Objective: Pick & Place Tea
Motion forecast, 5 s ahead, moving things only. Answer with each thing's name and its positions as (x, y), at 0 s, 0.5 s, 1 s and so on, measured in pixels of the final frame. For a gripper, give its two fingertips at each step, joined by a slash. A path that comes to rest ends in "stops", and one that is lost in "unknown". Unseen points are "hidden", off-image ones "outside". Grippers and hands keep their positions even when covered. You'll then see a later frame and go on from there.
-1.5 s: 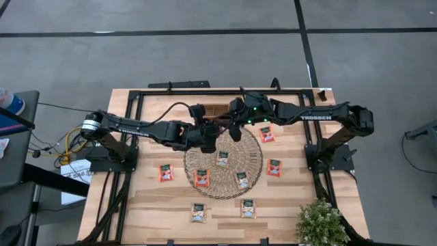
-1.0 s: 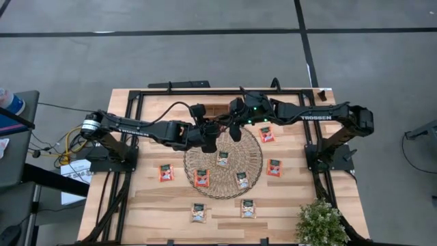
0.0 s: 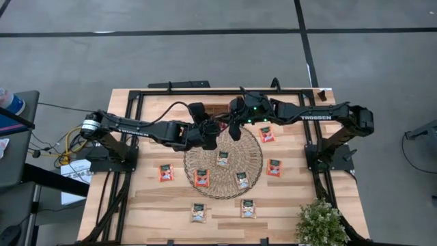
red tea packet: (222, 125) (226, 117) (230, 108) (234, 100) (236, 100) (237, 101) (233, 99) (231, 100) (234, 104) stops
robot's left gripper: (213, 113)/(215, 119) (194, 118)/(197, 127) (178, 121)/(184, 128) (168, 118)/(174, 123) (165, 117)/(170, 121) (166, 118)/(170, 123) stops
robot's right gripper: (218, 119)/(218, 119) (227, 105)/(227, 105) (233, 95)/(233, 95) (236, 96)/(236, 96) (238, 98)/(238, 98) (239, 100)/(239, 100) (234, 97)/(234, 97) (231, 96)/(231, 96) (238, 101)/(238, 101) stops

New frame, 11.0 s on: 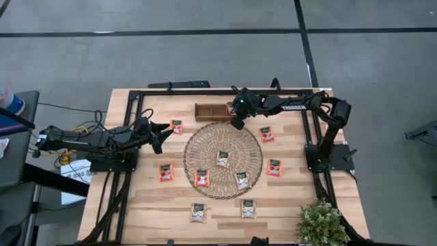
robot's left gripper: (170, 124)/(173, 130) (170, 125)/(173, 130) (170, 125)/(173, 130) (170, 125)/(173, 130) (170, 125)/(173, 130) (174, 128)/(176, 132) (186, 139)/(189, 144) stops
robot's right gripper: (235, 112)/(235, 112) (235, 115)/(235, 115) (233, 110)/(233, 110) (239, 96)/(239, 96) (270, 112)/(270, 112) (272, 137)/(272, 137) (272, 151)/(272, 151) (267, 139)/(267, 139) (268, 134)/(268, 127) stops

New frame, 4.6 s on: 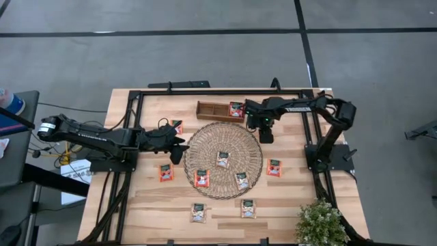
robot's left gripper: (186, 141)/(190, 147) (186, 140)/(189, 146) (186, 140)/(189, 146) (185, 141)/(189, 147) (184, 136)/(188, 142) (183, 136)/(188, 142) stops
robot's right gripper: (262, 133)/(262, 127) (265, 134)/(265, 129) (265, 132)/(265, 132) (262, 123)/(262, 123) (236, 100)/(236, 100) (219, 99)/(219, 99) (221, 98)/(221, 98) (220, 101)/(220, 101) stops

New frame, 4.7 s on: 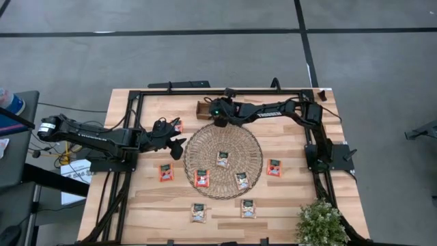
robot's right gripper: (219, 103)/(220, 101) (221, 102)/(221, 101) (219, 106)/(219, 103) (223, 99)/(223, 94) (230, 88)/(230, 83) (222, 104)/(221, 99) (219, 105)/(217, 100) (219, 106)/(218, 100) stops

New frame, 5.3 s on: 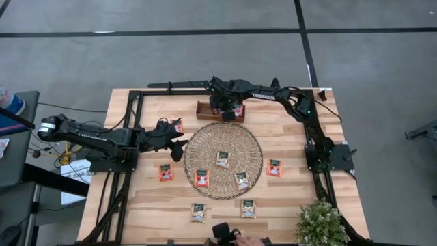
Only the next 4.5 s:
robot's right gripper: (221, 107)/(221, 103) (221, 103)/(221, 103) (224, 102)/(224, 102) (224, 104)/(224, 101) (230, 104)/(230, 97) (260, 130)/(260, 125) (275, 153)/(276, 149) (278, 160)/(278, 155) (276, 161)/(277, 151) (279, 164)/(279, 155)

